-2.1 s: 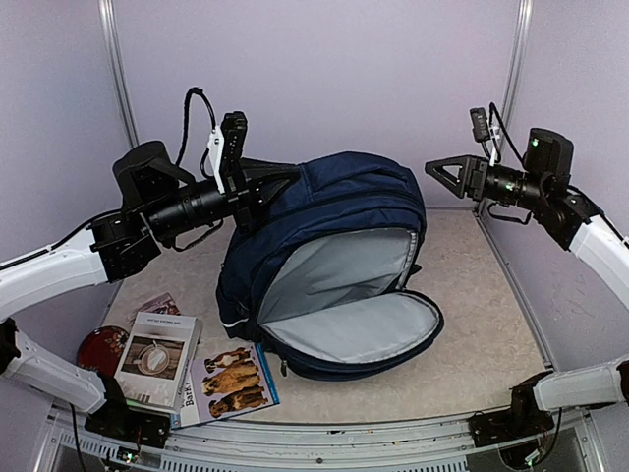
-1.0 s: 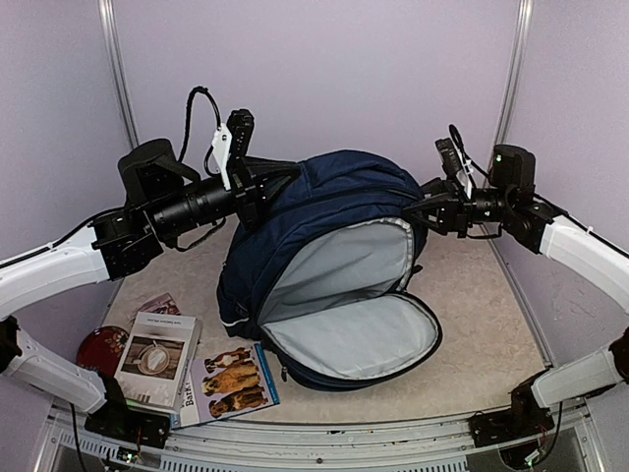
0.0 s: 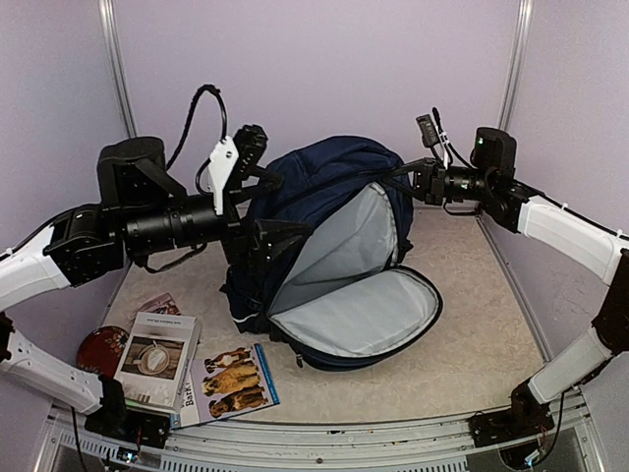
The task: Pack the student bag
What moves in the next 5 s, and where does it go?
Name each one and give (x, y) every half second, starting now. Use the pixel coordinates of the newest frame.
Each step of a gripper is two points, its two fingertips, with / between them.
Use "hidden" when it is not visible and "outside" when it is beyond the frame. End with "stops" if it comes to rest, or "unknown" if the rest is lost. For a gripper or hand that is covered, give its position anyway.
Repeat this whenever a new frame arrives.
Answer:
navy blue backpack: (330, 256) (321, 250) (321, 248) (324, 248) (329, 255) (340, 265) (348, 269) (339, 268) (328, 266) (317, 264) (250, 241)
robot's left gripper: (284, 180)/(311, 228) (272, 196)/(300, 223) (278, 209)/(279, 210) (265, 183)/(293, 213) (243, 153)/(265, 195) (290, 209)/(306, 254) (300, 219)/(331, 265) (311, 236)/(318, 246) (290, 226)/(292, 229) (269, 211)/(272, 213) (200, 182)/(203, 183)
robot's right gripper: (384, 176)/(384, 176) (381, 178)/(381, 178) (381, 177)/(380, 176) (384, 188)/(383, 187) (380, 182)/(379, 181) (377, 174)/(376, 173) (374, 169)/(374, 168) (371, 171)/(370, 170) (382, 183)/(372, 158) (384, 199)/(373, 164) (391, 175)/(392, 148)

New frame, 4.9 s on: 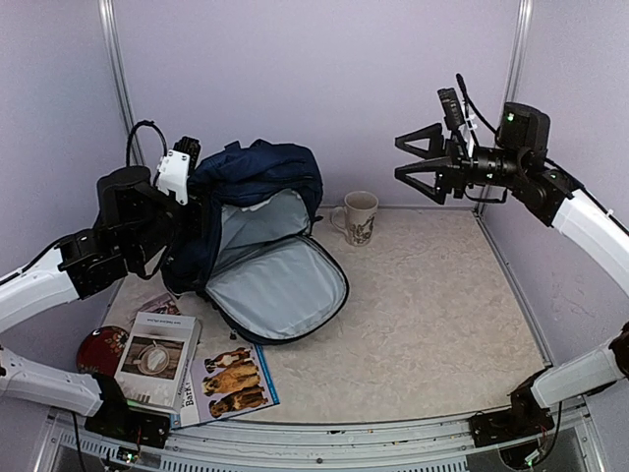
navy blue backpack: (255, 243) (202, 226) (204, 255) (198, 259) (192, 258) (189, 254) (194, 251) (201, 253) (208, 248) (227, 257) (248, 261)
dog picture book: (222, 386) (222, 386) (222, 386) (220, 384) (215, 379) (211, 375) (225, 377) (270, 359) (328, 291) (319, 259) (290, 256)
white Afternoon tea book: (157, 361) (157, 361) (157, 363) (157, 365) (154, 365) (153, 364) (155, 365) (158, 366) (163, 366) (168, 366) (170, 365)
robot's left gripper: (205, 184)/(209, 185) (155, 181)/(158, 181) (160, 207)/(164, 207) (152, 210)/(156, 210) (150, 210)/(153, 210) (146, 209)/(149, 209) (147, 208)/(150, 208) (150, 208)/(153, 208) (167, 209)/(171, 209) (191, 210)/(194, 210) (201, 208)/(204, 208)
robot's right gripper: (395, 173)/(395, 144) (308, 297)/(323, 285) (274, 348)/(286, 347) (253, 352)/(264, 356) (242, 344)/(248, 347) (228, 340)/(234, 344) (238, 347)/(238, 347) (297, 326)/(297, 326) (362, 266)/(362, 266) (372, 221)/(372, 222) (338, 269)/(339, 269)

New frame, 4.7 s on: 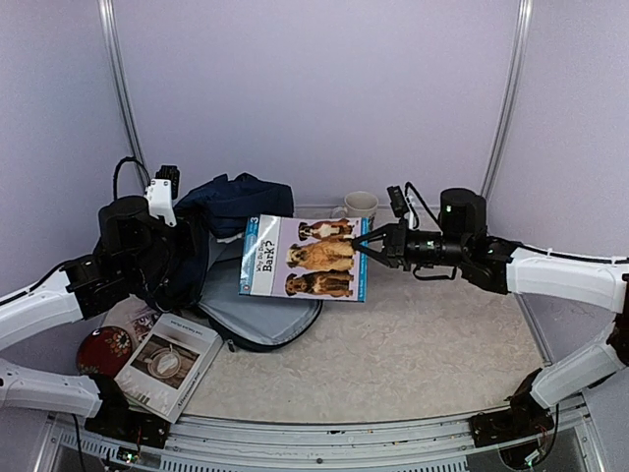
navy blue backpack: (236, 264) (255, 260) (275, 256) (266, 257) (229, 237) (210, 231) (208, 234) stops
dog picture book: (304, 258) (282, 255) (260, 252) (256, 250) (237, 246) (218, 241) (216, 242) stops
white Afternoon tea book: (169, 366) (170, 365) (171, 365) (171, 365) (170, 365) (170, 365) (169, 367) (178, 376) (238, 371) (315, 350) (355, 332)
robot's left gripper: (194, 209)/(198, 210) (204, 209)/(208, 209) (228, 212)/(231, 212) (218, 205)/(221, 205) (180, 189)/(183, 188) (163, 189)/(166, 188) stops
robot's right gripper: (352, 244)/(353, 244) (332, 267)/(333, 267) (288, 233)/(289, 234) (276, 233)/(295, 241) (239, 261)/(259, 240) (188, 330)/(200, 313) (196, 342)/(205, 329) (205, 347)/(207, 344) (263, 347)/(263, 347) (393, 319)/(397, 320) (389, 306)/(402, 309)

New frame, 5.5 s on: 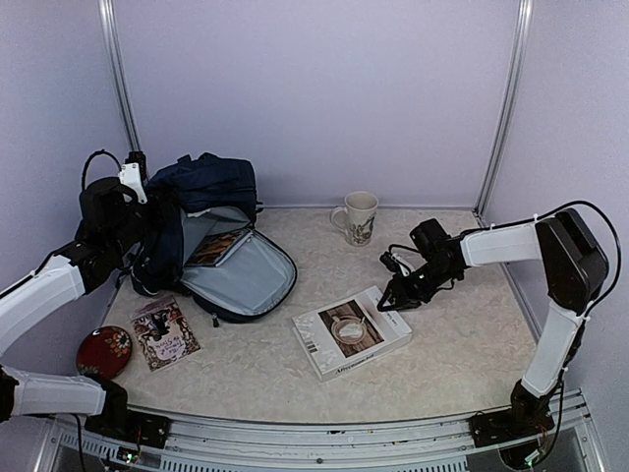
navy blue backpack: (207, 239) (207, 240) (210, 241) (220, 245) (228, 248) (238, 250) (242, 250) (241, 252) (237, 251) stops
dog picture book: (216, 247) (216, 248) (218, 250) (227, 254) (235, 256) (243, 256) (244, 257) (243, 258) (238, 257) (233, 255) (233, 253)
white Afternoon tea book: (352, 332) (349, 333) (341, 295) (287, 278) (264, 263) (263, 260) (255, 262) (254, 265) (245, 264) (237, 262) (234, 259)
robot's left gripper: (163, 191)/(166, 191) (165, 191)/(167, 191) (170, 193)/(173, 193) (183, 196)/(186, 196) (189, 198)/(191, 198) (210, 207)/(213, 207) (210, 206)/(212, 206) stops
robot's right gripper: (379, 309)/(385, 309) (382, 303)/(382, 303) (383, 271)/(383, 271) (305, 260)/(305, 261) (307, 249)/(307, 250) (298, 236)/(298, 237) (289, 249)/(308, 266) (305, 247)/(316, 248) (268, 287)/(274, 287) (249, 281)/(253, 281) (233, 259)/(239, 259)

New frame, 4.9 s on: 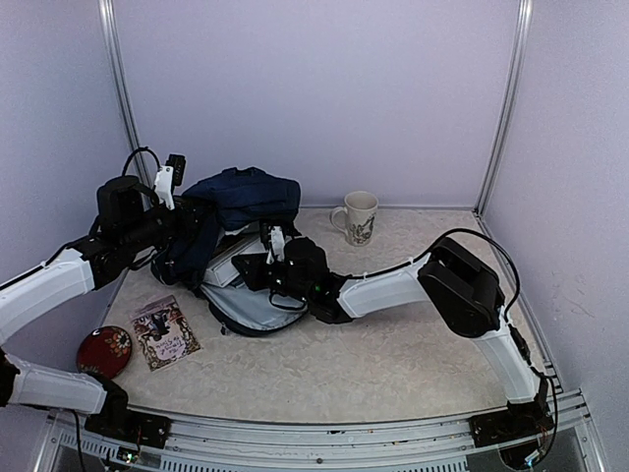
navy blue backpack: (236, 249) (236, 251) (231, 244) (255, 268) (272, 281) (294, 275) (317, 269) stops
dog picture book: (233, 253) (232, 258) (228, 258) (248, 276) (263, 288) (286, 288) (309, 288) stops
white Afternoon tea book: (234, 258) (236, 266) (234, 266) (254, 287) (271, 299) (292, 299) (313, 299) stops
small pink illustrated book: (164, 332) (164, 332) (164, 332) (164, 332) (164, 332) (164, 332) (164, 332) (169, 332) (176, 332) (221, 347) (253, 362)
robot's left gripper: (212, 202)/(214, 202) (209, 201)/(211, 201) (192, 193)/(195, 193) (213, 208)/(216, 209) (232, 220)/(234, 222) (203, 198)/(234, 200) (160, 288)/(189, 269) (133, 311)/(158, 287) (134, 317)/(157, 297) (190, 324)/(215, 311) (219, 339)/(252, 325)
robot's right gripper: (234, 261)/(239, 260) (243, 278)/(254, 275) (234, 296)/(254, 278) (281, 222)/(303, 182) (279, 234)/(281, 223) (317, 211)/(320, 208) (352, 213)/(355, 209) (357, 219)/(359, 215) (358, 219)/(360, 215) (355, 216)/(357, 213) (347, 213)/(349, 210)

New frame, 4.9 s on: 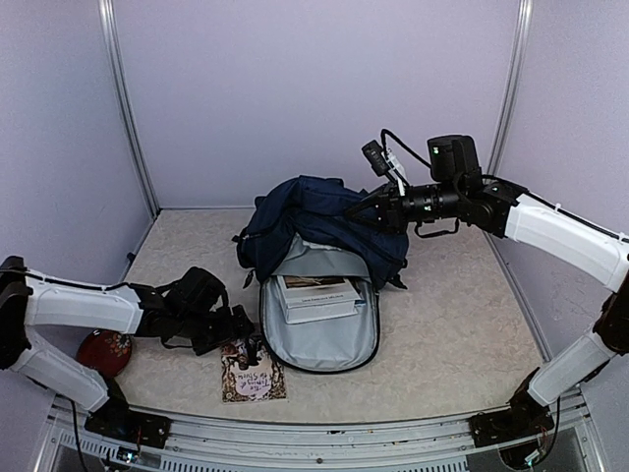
navy blue backpack: (320, 265) (320, 268) (318, 274) (318, 278) (304, 275) (217, 238) (165, 247) (161, 247) (163, 249) (174, 263) (185, 279)
dog picture book: (313, 287) (313, 288) (310, 295) (310, 299) (297, 293) (219, 263) (173, 271) (170, 270) (172, 270) hidden hidden
white Afternoon tea book: (317, 298) (316, 299) (315, 307) (314, 311) (302, 304) (228, 267) (182, 276) (178, 275) (180, 275) hidden hidden
small pink illustrated book: (253, 362) (253, 362) (253, 362) (253, 362) (253, 362) (253, 362) (253, 362) (253, 362) (285, 355) (298, 343) (308, 331)
robot's left gripper: (220, 341)/(252, 327) (233, 212)/(267, 212) (293, 191)/(315, 231) (312, 217)/(323, 247) (310, 235)/(312, 240) (205, 171)/(210, 173) (141, 190)/(145, 191) (135, 192)/(140, 192) (139, 193)/(144, 193) (174, 213)/(179, 213) (215, 270)/(220, 271)
robot's right gripper: (347, 212)/(349, 210) (343, 218)/(344, 215) (343, 225)/(343, 222) (343, 232)/(343, 229) (339, 236)/(339, 233) (339, 184)/(345, 171) (220, 341)/(222, 316) (206, 392)/(205, 374) (262, 379)/(262, 361) (346, 337)/(363, 317) (347, 330)/(363, 334)

